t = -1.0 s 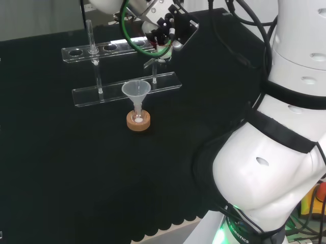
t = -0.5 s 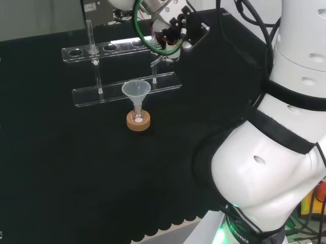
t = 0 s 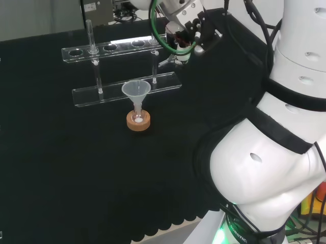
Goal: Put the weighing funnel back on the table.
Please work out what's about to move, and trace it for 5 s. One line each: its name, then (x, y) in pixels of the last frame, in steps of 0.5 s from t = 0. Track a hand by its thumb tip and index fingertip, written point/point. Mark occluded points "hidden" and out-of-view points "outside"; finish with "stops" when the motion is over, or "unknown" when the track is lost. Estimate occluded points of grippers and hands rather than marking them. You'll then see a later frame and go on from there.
clear glass weighing funnel: (172, 59) (179, 67) (178, 75) (178, 83) (178, 90) (177, 93) (177, 97) (176, 100) stops
robot hand: (178, 63)/(178, 54) (184, 70)/(185, 62) (184, 79)/(184, 70) (183, 88)/(184, 79) (182, 96)/(183, 86) (182, 99)/(183, 89) (181, 103)/(183, 93) (180, 106)/(182, 96) stops

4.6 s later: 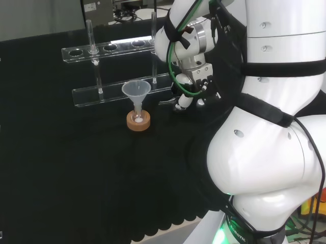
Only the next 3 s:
robot hand: (178, 108)/(180, 98) (179, 108)/(181, 97) (180, 108)/(182, 97) (179, 107)/(181, 97) (179, 107)/(180, 96) (180, 99)/(182, 88) (182, 89)/(184, 78)

